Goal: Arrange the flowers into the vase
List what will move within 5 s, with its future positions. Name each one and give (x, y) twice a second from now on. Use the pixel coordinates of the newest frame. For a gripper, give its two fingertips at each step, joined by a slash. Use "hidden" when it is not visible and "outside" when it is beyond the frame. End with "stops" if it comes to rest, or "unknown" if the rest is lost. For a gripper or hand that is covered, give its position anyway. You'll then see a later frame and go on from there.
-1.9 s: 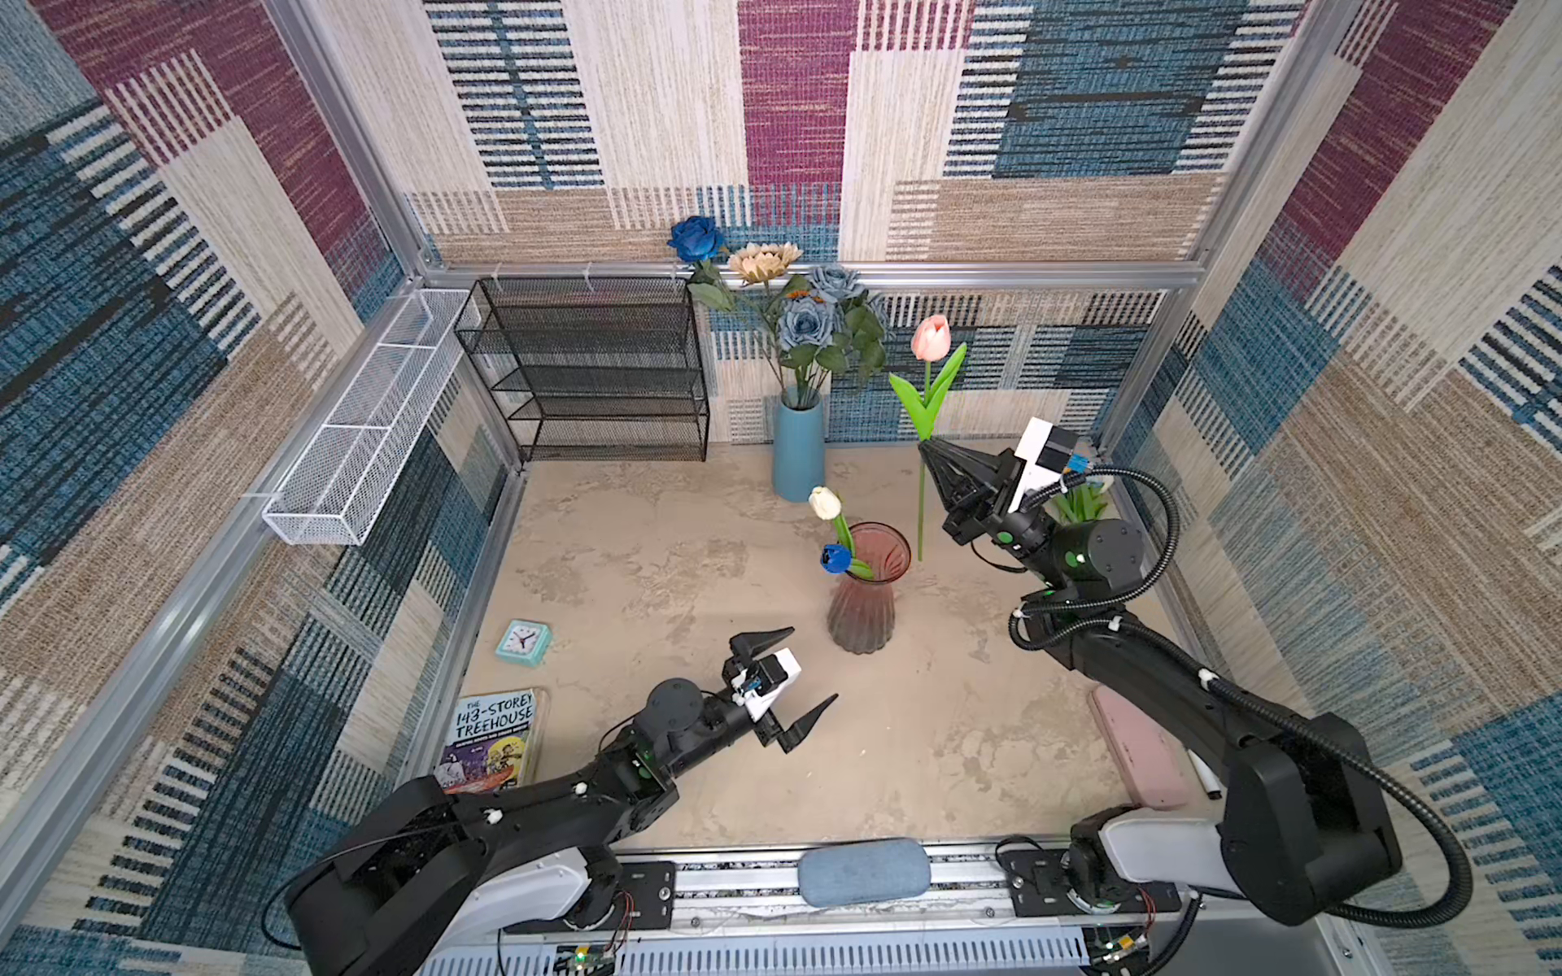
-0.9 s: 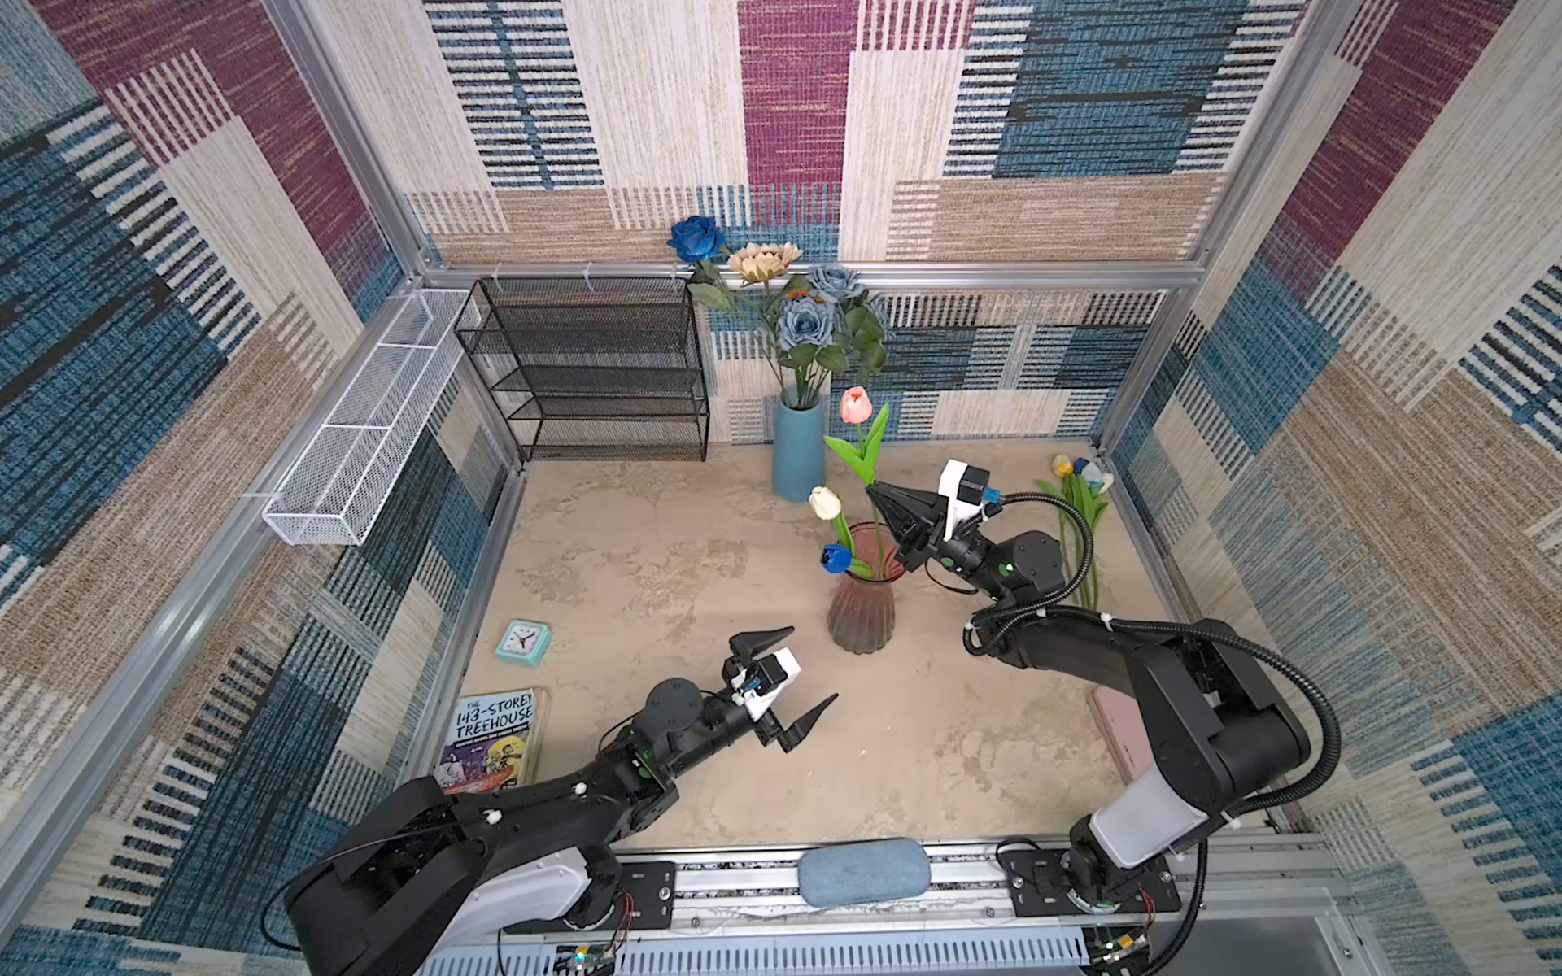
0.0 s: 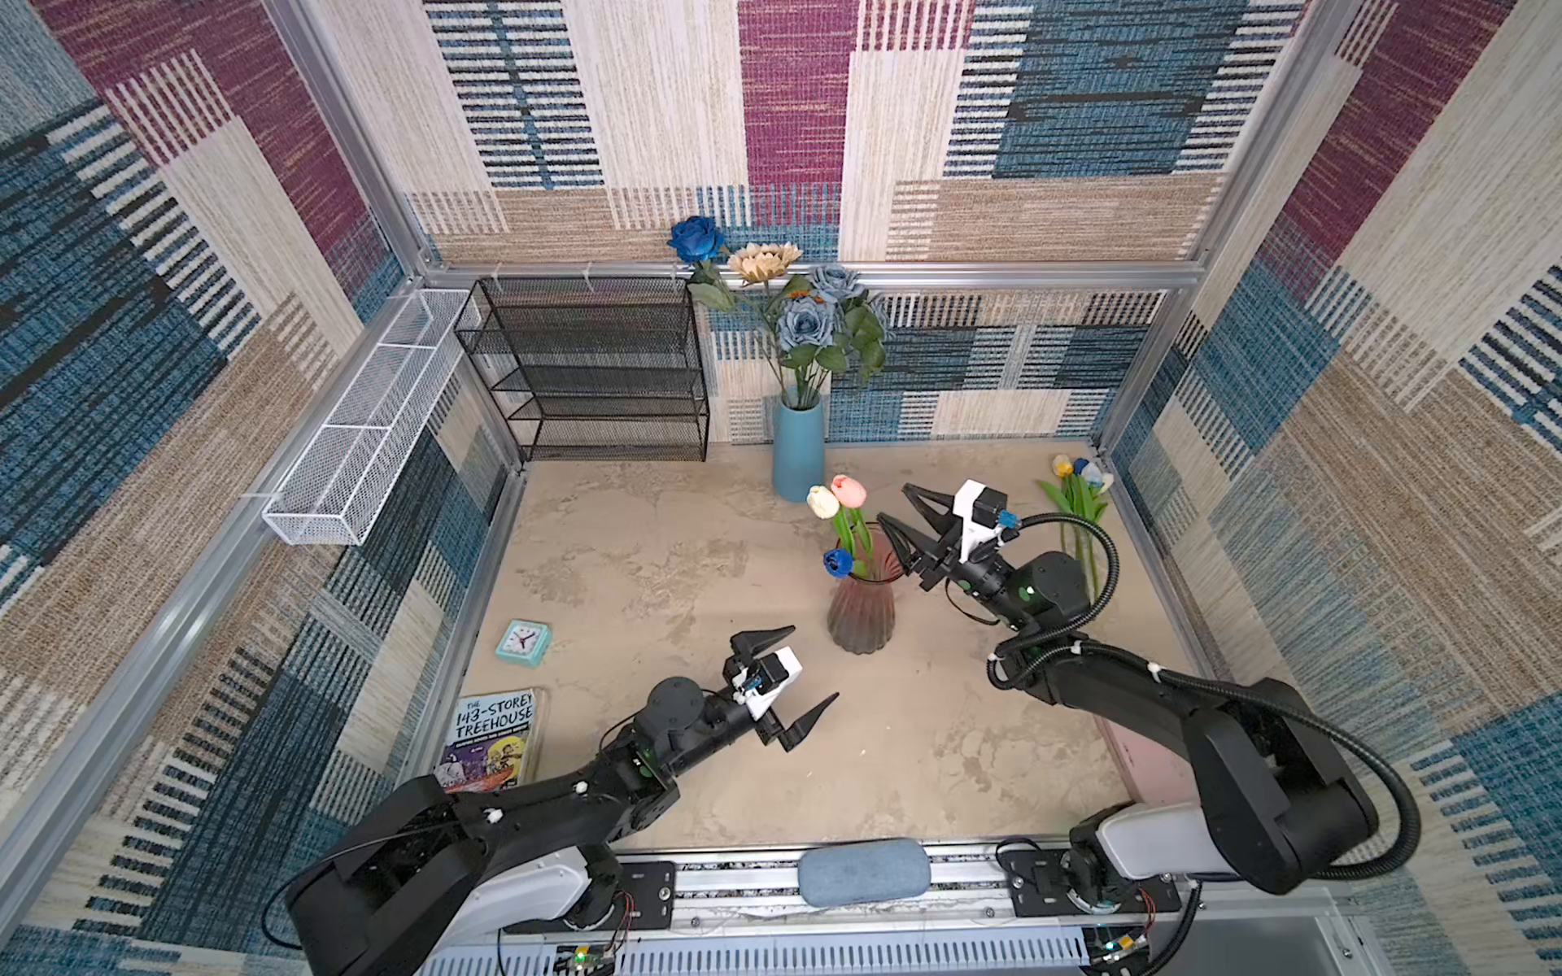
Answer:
white tulip: (1086, 527) hidden (1086, 527) (1086, 527) (1085, 526) (1084, 525) (1084, 514) (1087, 482) (1063, 437) (983, 428) (910, 437)
robot's right gripper: (880, 515)/(904, 488) (990, 442)/(1030, 434) (1080, 480)/(1099, 488) (1096, 526)/(1112, 532) (1083, 535)/(1098, 540) (1082, 538)/(1089, 540) (1086, 524)/(1089, 525) (1087, 496)/(1090, 497) (1053, 450)/(1057, 450) (950, 466)/(952, 463) (898, 458)/(900, 455)

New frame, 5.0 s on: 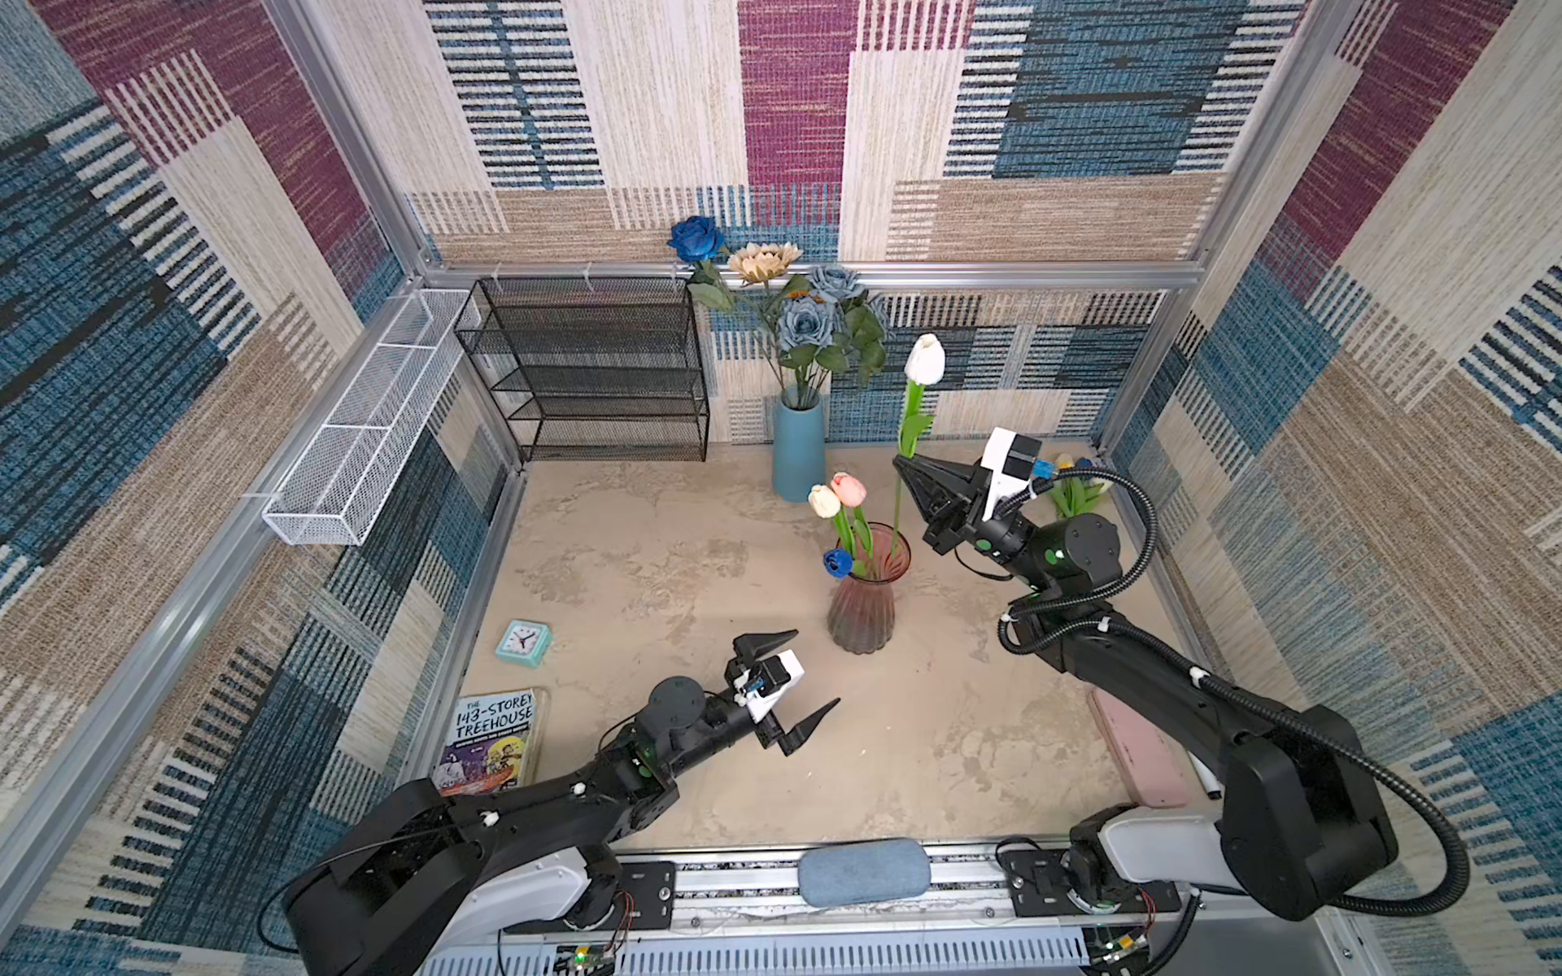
white tulip: (910, 437) (888, 476) (881, 520) stops
cream tulip: (1081, 527) (1081, 527) (1081, 527) (1081, 527) hidden (1081, 527) (1081, 527) (1079, 529) (1059, 529) (1047, 529) (1022, 538)
blue tulip: (1076, 522) (1076, 522) (1076, 522) (1076, 522) hidden (1076, 522) (1076, 522) (1076, 522) (1057, 522) (1047, 522) (1026, 528)
yellow tulip: (1067, 522) (1067, 522) (1067, 522) (1067, 522) hidden (1067, 522) (1067, 522) (1059, 517) (1032, 515) (1035, 510) (1018, 517)
robot's right gripper: (898, 458)/(900, 455) (881, 503)/(883, 500) (877, 519)/(888, 506) (880, 522)/(914, 491) (1005, 432)/(1038, 427) (1077, 486)/(1093, 493) (1062, 530)/(1075, 535) (1055, 531)/(1065, 535) (1031, 527)/(1033, 527) (1026, 498)/(1027, 498) (1019, 474)/(1020, 474)

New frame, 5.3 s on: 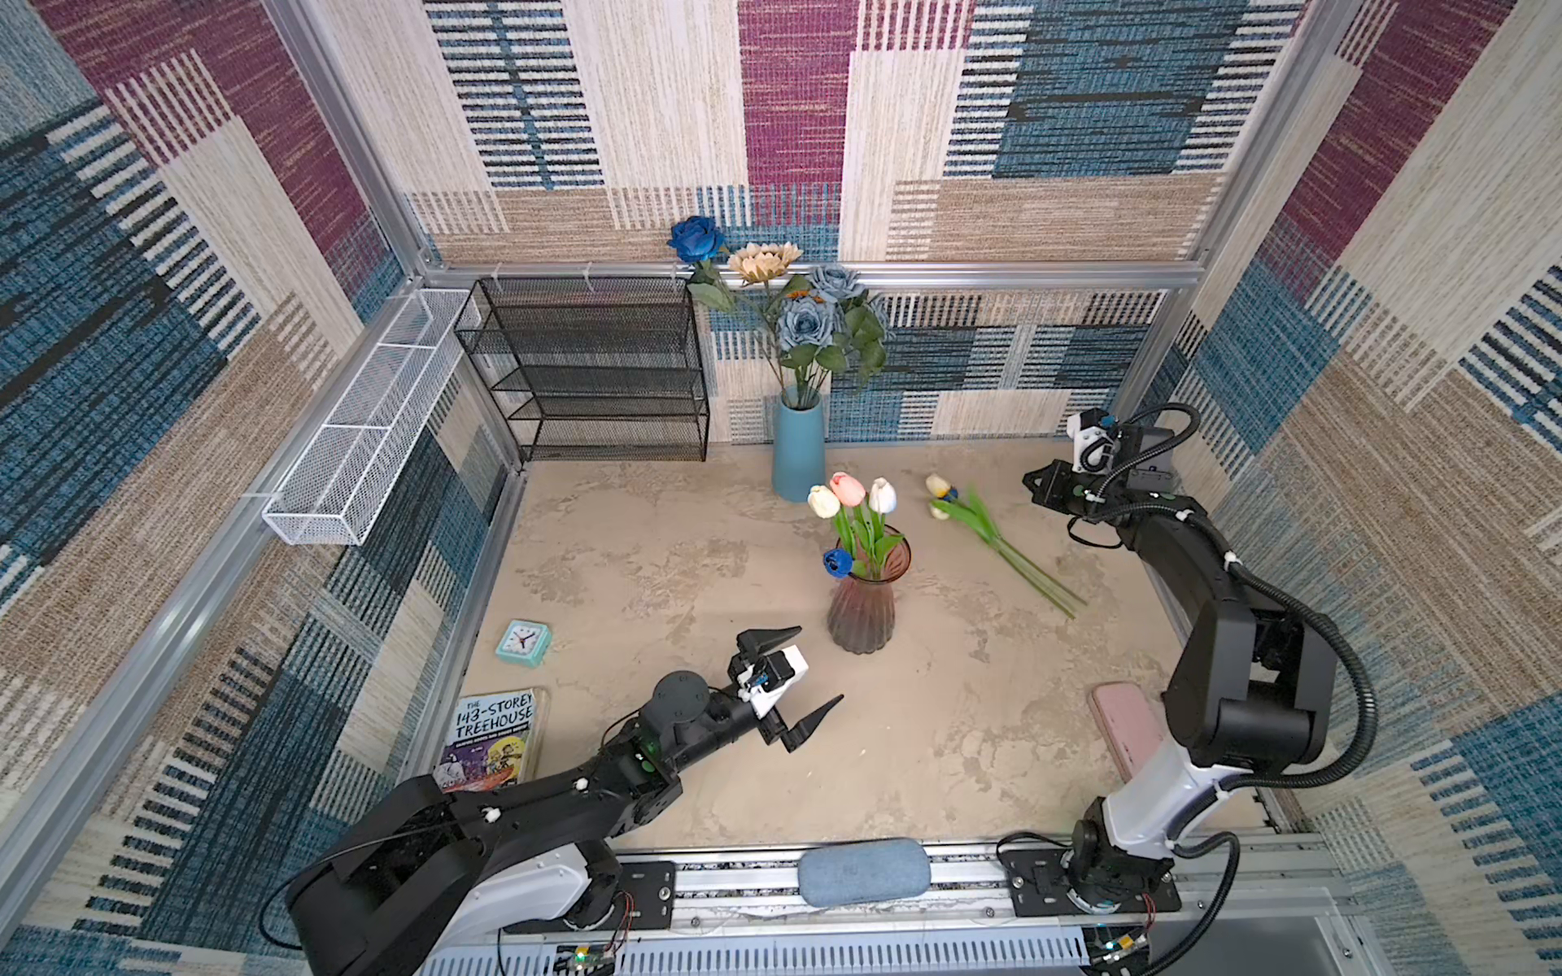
cream tulip: (996, 551) (980, 571) (974, 578) (974, 578) (976, 573) (973, 569) (955, 532) (956, 458) (947, 424) (923, 422) (901, 466)
robot's right gripper: (1024, 479)/(1025, 480) (997, 527)/(1025, 532) (955, 568)/(983, 557) (951, 590)/(978, 569) (952, 596)/(967, 583) (942, 584)/(946, 580) (931, 554)/(932, 552) (937, 466)/(939, 464) (921, 444)/(922, 441) (896, 449)/(897, 446) (878, 491)/(880, 489)

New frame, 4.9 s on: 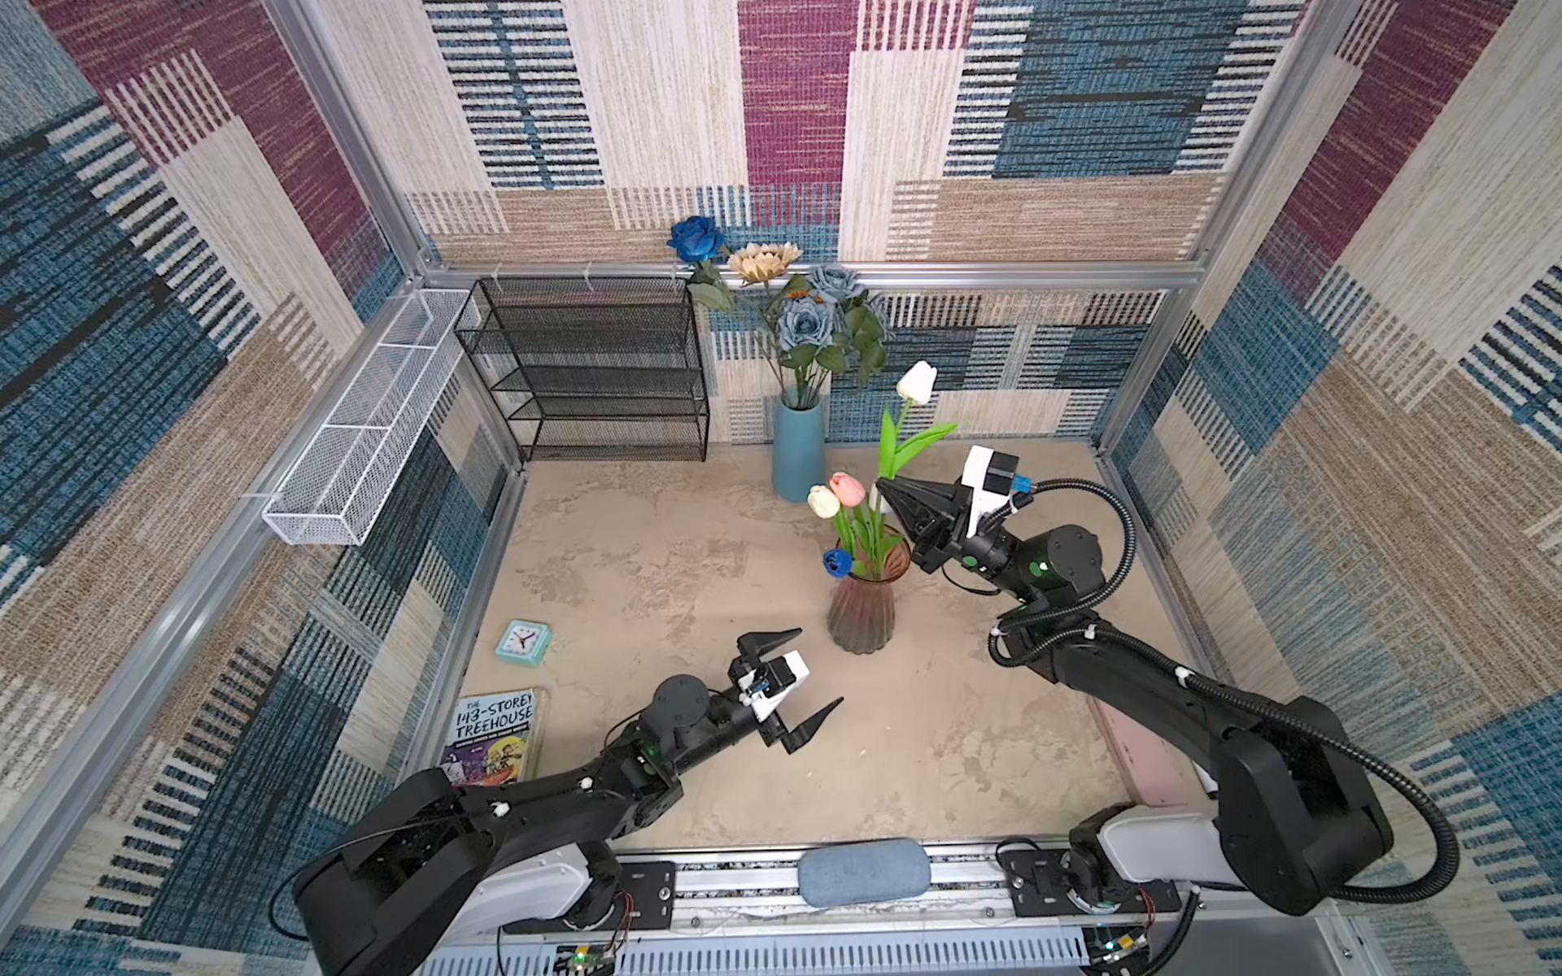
cream tulip: (903, 456) (881, 484) (872, 515) stops
blue tulip: hidden hidden hidden (996, 542) (994, 543) (991, 544) (993, 547) (1013, 507) (1010, 516) (996, 554) (998, 554)
robot's right gripper: (881, 481)/(882, 479) (868, 512)/(872, 506) (866, 523)/(890, 492) (944, 439)/(975, 426) (983, 521)/(1004, 518) (985, 557)/(1000, 553) (992, 553)/(994, 552) (1017, 518)/(1019, 517) (1017, 485)/(1019, 485) (997, 519)/(1018, 520) (1000, 567)/(1031, 562)

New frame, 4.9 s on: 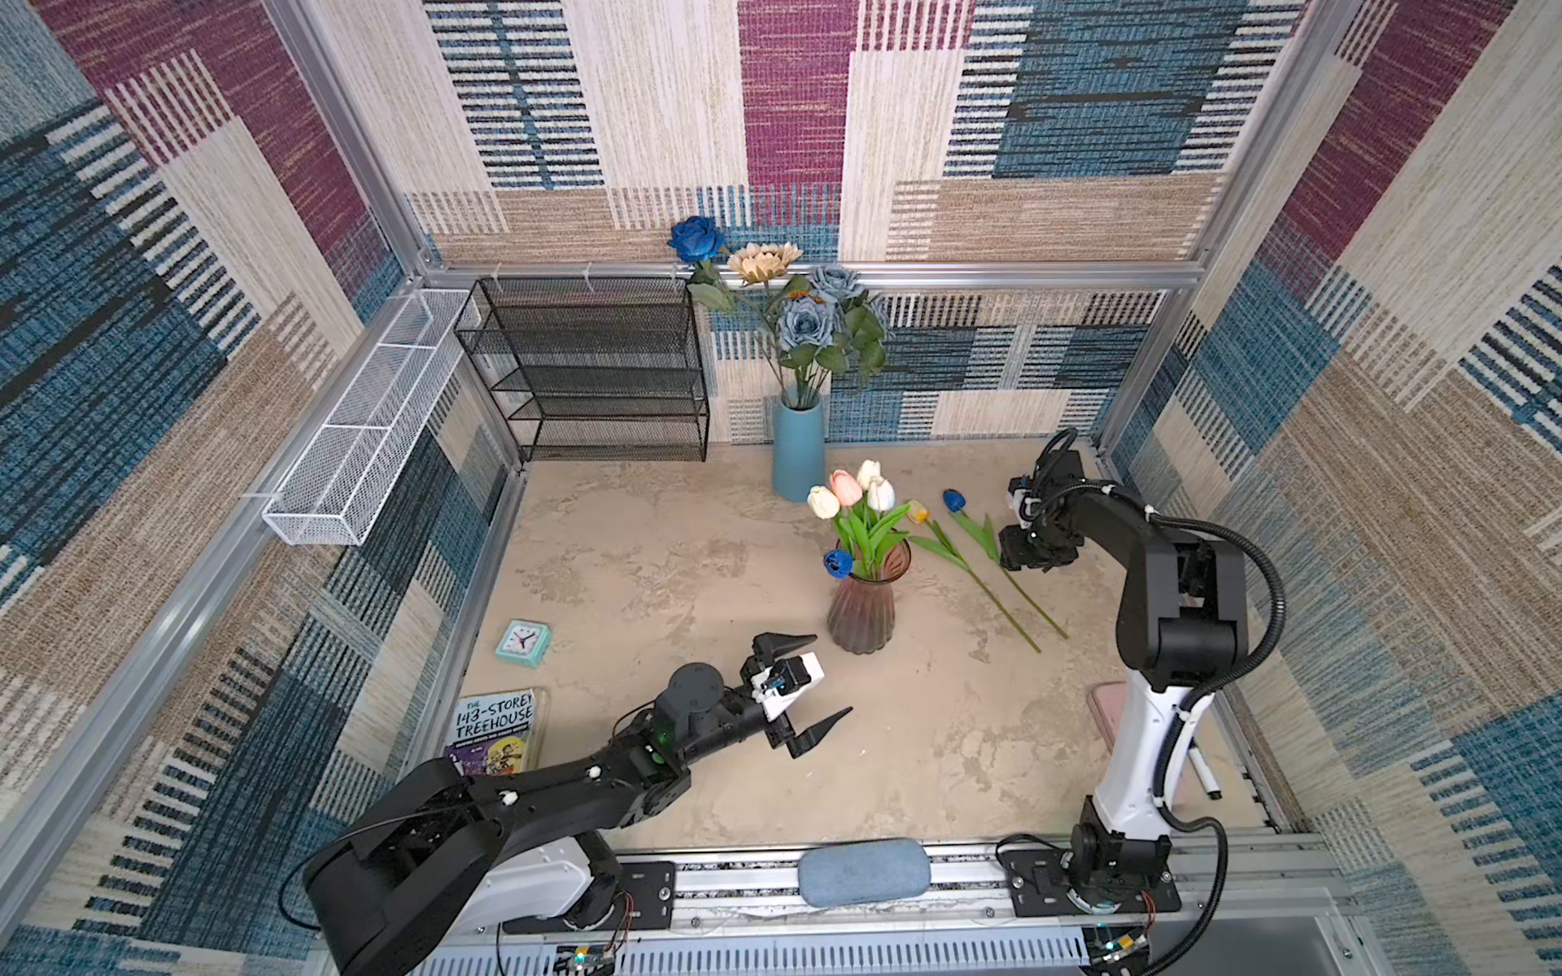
blue tulip: (998, 554) (998, 554) (1010, 527) (999, 475) (967, 417) (923, 450) (900, 472) (908, 500) (896, 544) stops
robot's left gripper: (816, 640)/(849, 708) (817, 640)/(849, 708) (818, 641)/(850, 709) (824, 641)/(854, 713) (809, 571)/(857, 640) (781, 559)/(837, 617) (792, 563)/(845, 620) (798, 562)/(850, 618) (798, 560)/(851, 616) (797, 557)/(851, 613) (802, 574)/(846, 638)
robot's right gripper: (1003, 564)/(1034, 560) (993, 572)/(1011, 568) (1003, 559)/(1005, 559) (1014, 474)/(1016, 473) (952, 455)/(953, 453) (902, 485)/(903, 482) (890, 505)/(891, 503) (885, 526)/(898, 509) (886, 525)/(928, 489) (890, 520)/(937, 476) (956, 446)/(983, 438)

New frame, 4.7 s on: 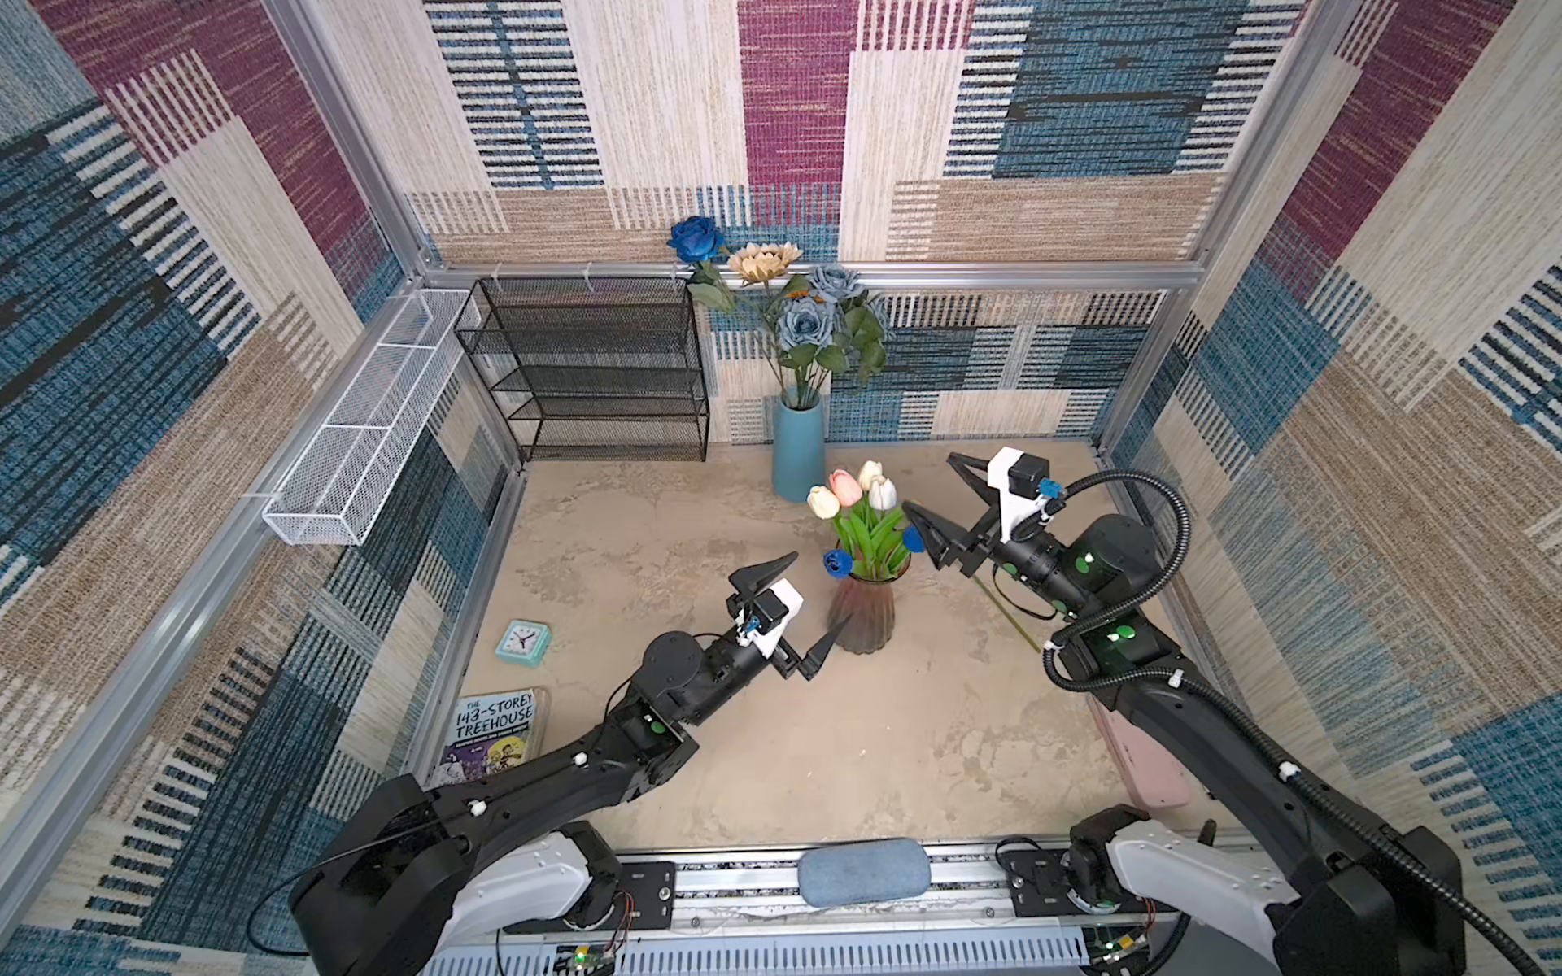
yellow tulip: (967, 566) (967, 566) (967, 566) (964, 564) (979, 506) (1006, 429) (967, 483) (932, 455) (907, 455) (884, 463) (879, 485)
robot's left gripper: (799, 557)/(850, 613) (804, 604)/(840, 671) (822, 631)/(850, 699) (823, 624)/(853, 693) (823, 616)/(855, 687) (808, 578)/(850, 652) (786, 558)/(832, 623) (791, 564)/(835, 628) stops
robot's right gripper: (907, 500)/(950, 458) (945, 501)/(968, 495) (954, 568)/(977, 562) (964, 574)/(972, 571) (981, 554)/(983, 553) (999, 460)/(1002, 459) (951, 514)/(952, 510) (905, 485)/(907, 482) (889, 479)/(891, 476) (875, 488)/(877, 486) (871, 504)/(880, 492)

